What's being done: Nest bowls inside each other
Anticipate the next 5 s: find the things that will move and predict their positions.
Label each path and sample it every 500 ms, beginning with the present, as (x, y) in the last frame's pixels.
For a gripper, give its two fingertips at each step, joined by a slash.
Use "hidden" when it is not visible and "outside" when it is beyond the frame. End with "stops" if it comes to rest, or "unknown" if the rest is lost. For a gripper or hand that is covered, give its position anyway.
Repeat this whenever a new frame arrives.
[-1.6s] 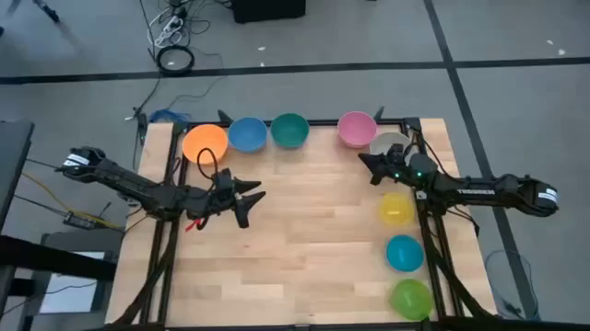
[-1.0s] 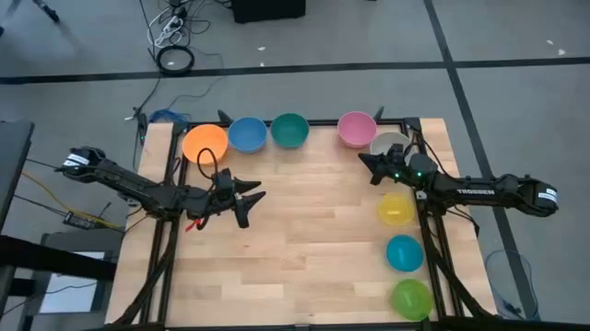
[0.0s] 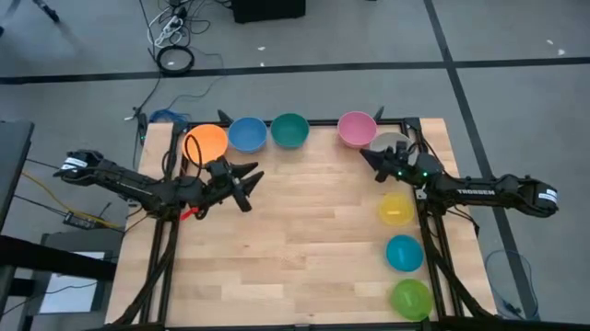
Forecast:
grey bowl: (392, 151) (392, 151) (392, 151) (393, 152) (393, 153) (394, 153) (374, 163) (342, 189) (315, 210) (305, 213) (305, 213)
robot's left gripper: (259, 165)/(265, 173) (276, 172)/(279, 181) (303, 177)/(305, 187) (294, 171)/(296, 181) (290, 170)/(292, 180) (287, 171)/(290, 181) (270, 159)/(274, 169) (221, 158)/(230, 165) (213, 160)/(222, 167) (203, 161)/(212, 167) (202, 162)/(211, 169)
robot's right gripper: (360, 149)/(360, 149) (354, 172)/(354, 172) (360, 172)/(360, 172) (374, 166)/(374, 166) (371, 159)/(375, 157) (373, 165)/(378, 162) (362, 175)/(362, 175) (327, 205)/(327, 205) (297, 233)/(297, 233) (293, 244)/(296, 236) (289, 219)/(291, 202)

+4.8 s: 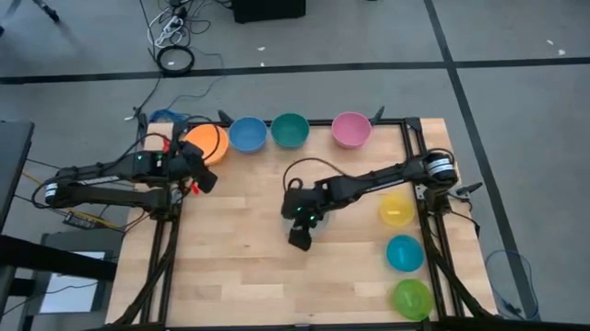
grey bowl: (305, 213) (305, 213) (305, 213) (305, 213) (305, 213) (305, 213) (305, 213) (305, 213) (305, 213) (332, 225) (346, 232)
orange bowl: (205, 144) (205, 144) (205, 144) (205, 144) (204, 144) (204, 144) (206, 149) (213, 157) (261, 169) (289, 193) (321, 209)
robot's left gripper: (199, 160)/(208, 167) (211, 158)/(220, 164) (215, 163)/(224, 168) (216, 155)/(223, 163) (210, 153)/(218, 162) (216, 157)/(222, 166) (222, 165)/(222, 165) (226, 176)/(226, 176) (268, 195)/(268, 196) (295, 224)/(295, 224) (319, 232)/(319, 232)
robot's right gripper: (289, 241)/(293, 227) (318, 177)/(321, 159) (375, 144)/(378, 126) (373, 149)/(376, 131) (379, 149)/(381, 131) (384, 147)/(387, 129) (389, 144)/(392, 127) (393, 142)/(396, 125) stops

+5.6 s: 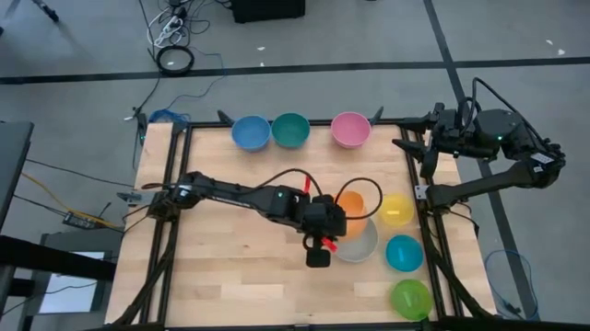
grey bowl: (353, 237) (335, 227) (318, 217) (303, 208) hidden hidden hidden hidden hidden hidden hidden
orange bowl: (345, 215) (330, 211) (316, 207) (302, 203) (296, 205) stops
robot's left gripper: (337, 240)/(337, 240) (340, 251)/(340, 252) (319, 236)/(319, 237) (302, 224)/(303, 225) (297, 225)/(297, 226) (294, 206)/(295, 217) (273, 161)/(275, 173) (261, 145)/(266, 155) (250, 149)/(256, 158) (252, 150)/(257, 159) (255, 155)/(256, 156)

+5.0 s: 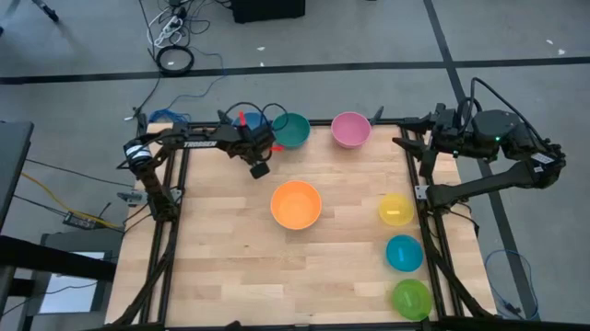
light blue bowl: (250, 130) (250, 130) (250, 130) (250, 131) (253, 134) (255, 136) (264, 149) (281, 176) (294, 199) (295, 203) (295, 205)
robot's left gripper: (255, 155)/(256, 156) (261, 154)/(261, 154) (253, 143)/(255, 149) (251, 140)/(255, 150) (254, 147)/(256, 154) (254, 155)/(254, 155) (271, 168)/(271, 168) (290, 213)/(290, 214) (290, 218)/(290, 220) (295, 196)/(295, 207) (289, 148)/(290, 158)

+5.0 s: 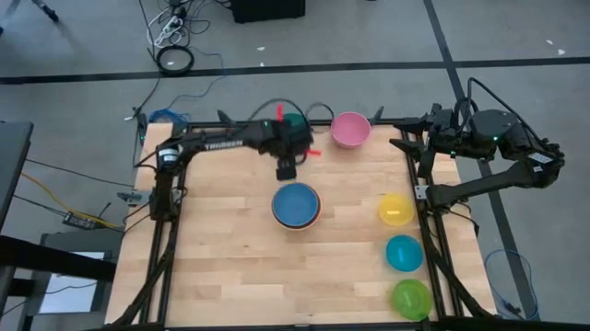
dark green bowl: (290, 131) (290, 131) (300, 130) (298, 130) (291, 131) (298, 144) (303, 190) (295, 200) stops
robot's left gripper: (289, 148)/(290, 158) (283, 142)/(283, 152) (286, 138)/(286, 148) (289, 138)/(289, 147) (287, 145)/(287, 146) (292, 166)/(291, 166) (294, 212)/(293, 213) (287, 220)/(287, 220) (299, 209)/(297, 220) (297, 203)/(295, 221) (295, 203)/(294, 221)
robot's right gripper: (390, 140)/(394, 127) (390, 140)/(394, 126) (390, 140)/(394, 126) (390, 139)/(394, 125) (390, 137)/(395, 123) (390, 137)/(395, 123) (390, 137)/(395, 123) (389, 141)/(393, 128) (375, 150)/(379, 136) stops

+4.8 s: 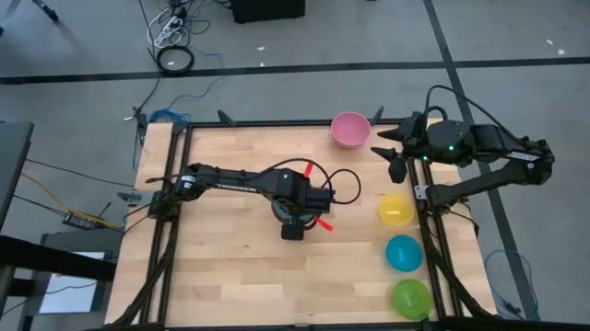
pink bowl: (351, 130) (351, 130) (351, 130) (351, 130) (351, 129) (351, 129) (349, 136) (329, 152) (308, 179) (300, 197) (299, 200)
robot's left gripper: (299, 202)/(298, 221) (295, 200)/(294, 218) (278, 159)/(284, 178) (247, 133)/(259, 152) (237, 127)/(250, 146) (232, 124)/(245, 143) (212, 114)/(227, 132) (199, 105)/(215, 123) (199, 105)/(215, 123) (199, 105)/(215, 122) (223, 147)/(236, 163)
robot's right gripper: (373, 148)/(378, 135) (374, 147)/(380, 135) (362, 163)/(368, 153) (347, 161)/(353, 152) (343, 152)/(349, 144) (342, 151)/(348, 144) (342, 155)/(344, 153) (324, 170)/(324, 170) (309, 203)/(309, 203) (300, 220)/(299, 218) (320, 211)/(321, 195)

